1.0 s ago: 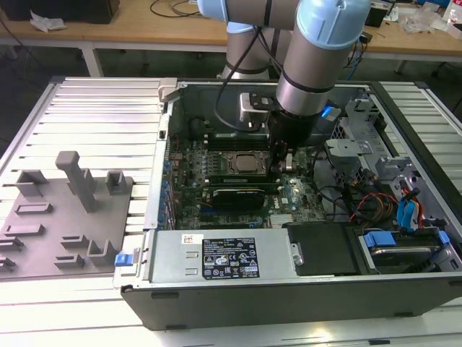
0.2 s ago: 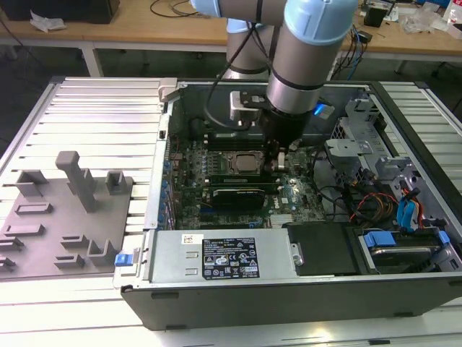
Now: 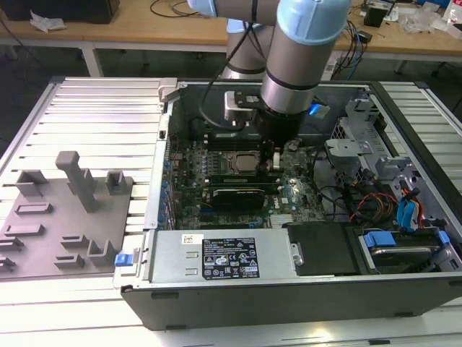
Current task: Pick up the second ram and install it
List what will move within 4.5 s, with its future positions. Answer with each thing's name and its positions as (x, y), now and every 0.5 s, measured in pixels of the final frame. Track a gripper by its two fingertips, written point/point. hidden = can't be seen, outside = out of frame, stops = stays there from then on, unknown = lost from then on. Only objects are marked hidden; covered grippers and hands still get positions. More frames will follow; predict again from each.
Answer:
gripper: (258, 175)/(258, 175) (240, 176)/(240, 176) (226, 177)/(226, 177) (224, 178)/(224, 178) (224, 178)/(224, 179) (224, 176)/(224, 176) (220, 177)/(220, 177) (220, 179)/(220, 179) (221, 177)/(221, 177) (232, 175)/(232, 176)

